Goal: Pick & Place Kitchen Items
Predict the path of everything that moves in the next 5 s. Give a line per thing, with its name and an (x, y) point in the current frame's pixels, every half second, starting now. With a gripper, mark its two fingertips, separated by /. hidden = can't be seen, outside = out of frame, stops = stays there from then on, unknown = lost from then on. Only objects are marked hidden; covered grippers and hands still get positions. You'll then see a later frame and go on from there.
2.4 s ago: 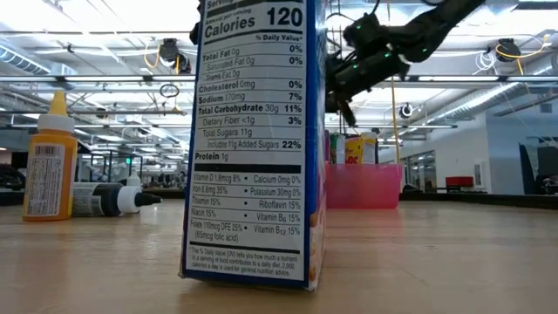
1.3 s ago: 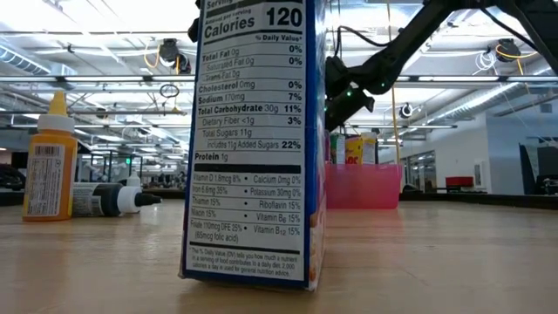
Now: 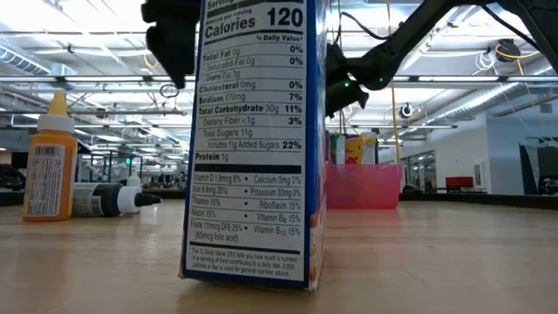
small white-capped bottle: (133, 192) (133, 192) (133, 192) (133, 192) (132, 193) hidden hidden hidden (117, 171) (137, 148) (162, 119)
robot's left gripper: (181, 90)/(189, 77) (152, 105)/(156, 96) (131, 155)/(132, 154) (136, 183)/(142, 185) (131, 186)/(139, 188) (129, 186)/(137, 188) (129, 187)/(130, 187) (129, 187)/(129, 187) (111, 172)/(112, 172) (134, 123)/(135, 123) (163, 102)/(164, 101)
robot's right gripper: (265, 128)/(272, 137) (246, 88)/(251, 100) (235, 61)/(239, 77) (226, 49)/(231, 67) (224, 46)/(229, 64) (224, 46)/(229, 64) (224, 46)/(229, 65) (224, 46)/(229, 65) (226, 54)/(231, 72) (229, 63)/(234, 80) (217, 18)/(220, 40)

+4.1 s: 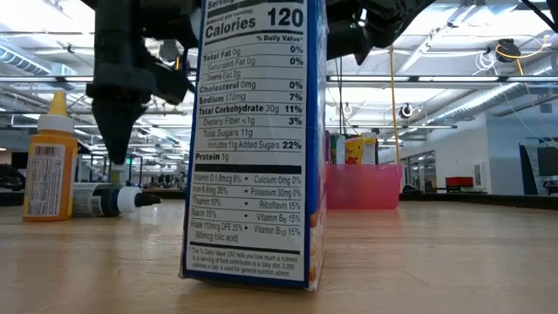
small white-capped bottle: (117, 171) (142, 142) (167, 113) hidden hidden hidden hidden hidden hidden hidden hidden
robot's left gripper: (115, 163)/(115, 163) (139, 115)/(140, 114) (169, 101)/(170, 100) (200, 103)/(202, 101) (229, 119)/(231, 117) (241, 142)/(243, 141) (246, 162)/(249, 161) (246, 162)/(249, 161) (242, 162)/(249, 161) (239, 163)/(251, 162) (208, 163)/(218, 162)
robot's right gripper: (228, 61)/(233, 78) (229, 62)/(234, 79) outside/(218, 23) outside outside outside stops

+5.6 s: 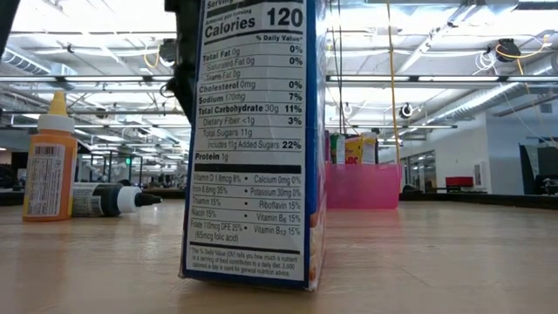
black squeeze bottle: (106, 200) (106, 200) (106, 200) (106, 200) (106, 200) (106, 200) (106, 200) (106, 200) (114, 199) (130, 186) (153, 158)
orange squeeze bottle: (51, 163) (51, 163) (51, 163) (51, 163) (51, 163) (50, 163) (48, 163) (38, 162) stops
robot's left gripper: (190, 122)/(197, 119) (157, 86)/(158, 77) (119, 64)/(111, 51) (119, 48)/(102, 28) (118, 90)/(99, 77) (113, 155)/(94, 152) (124, 186)/(109, 186) (118, 203)/(102, 203) (126, 211)/(113, 212) (133, 210)/(132, 209) (168, 167)/(169, 164)

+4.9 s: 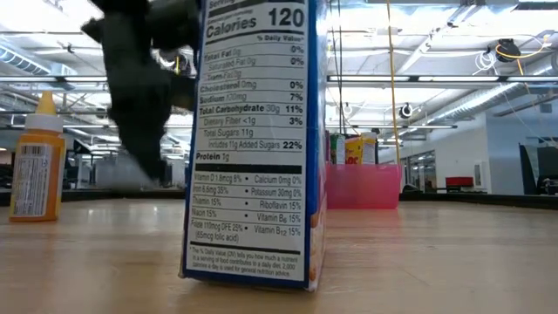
black squeeze bottle: (145, 173) (179, 109) (192, 81) hidden hidden hidden hidden hidden hidden hidden hidden
robot's left gripper: (157, 182)/(157, 179) (193, 113)/(196, 108) (220, 66)/(224, 60) (223, 64)/(228, 59) (242, 94)/(247, 91) (258, 121)/(263, 118) (257, 140)/(262, 137) (258, 147)/(263, 144) (256, 148)/(264, 144) (255, 150)/(267, 143) (261, 138)/(272, 130)

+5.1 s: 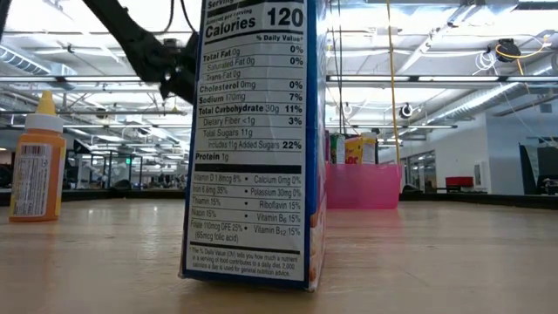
orange squeeze bottle: (39, 163) (39, 163) (39, 163) (39, 163) (39, 163) (39, 163) (40, 163) (42, 163) (47, 161) (69, 127) (131, 62)
robot's left gripper: (260, 135)/(271, 127) (237, 101)/(240, 88) (184, 63)/(177, 37) (86, 52)/(61, 9) (67, 61)/(37, 24) (67, 94)/(33, 74) (67, 135)/(27, 129) (70, 151)/(32, 149) (59, 152)/(39, 150) (87, 121)/(73, 115) (148, 40)/(143, 30)

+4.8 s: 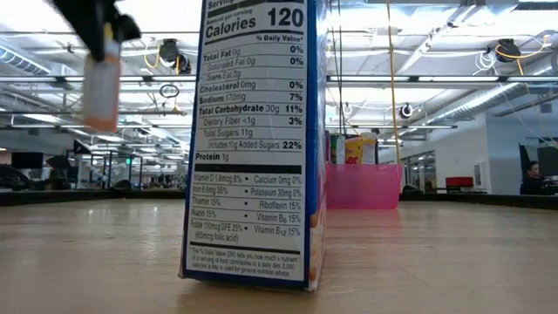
orange squeeze bottle: (103, 83) (173, 31) hidden hidden hidden hidden hidden hidden hidden hidden hidden
robot's left gripper: (114, 74)/(104, 65) (174, 25)/(172, 17) (205, 43)/(207, 38) (230, 79)/(233, 76) (244, 128)/(249, 127) (252, 138)/(258, 138) (251, 145)/(257, 145) (250, 145)/(257, 145) (245, 145)/(260, 144) (245, 145)/(258, 146) (224, 126)/(238, 127)

